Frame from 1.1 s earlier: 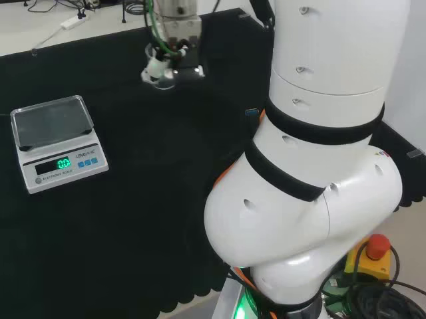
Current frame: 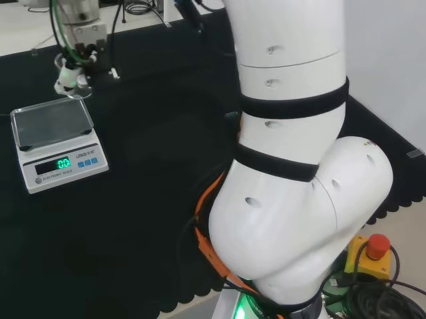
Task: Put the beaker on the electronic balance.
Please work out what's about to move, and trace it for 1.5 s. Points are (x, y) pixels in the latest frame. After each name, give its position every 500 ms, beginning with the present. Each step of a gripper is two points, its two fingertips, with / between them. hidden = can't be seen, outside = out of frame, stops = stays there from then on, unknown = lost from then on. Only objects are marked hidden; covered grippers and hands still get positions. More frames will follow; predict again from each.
clear glass beaker: (73, 76) (56, 87) (49, 110) (50, 110)
robot gripper: (63, 90)/(81, 70) (47, 100)/(65, 80) (40, 120)/(58, 101) (36, 121)/(61, 100)

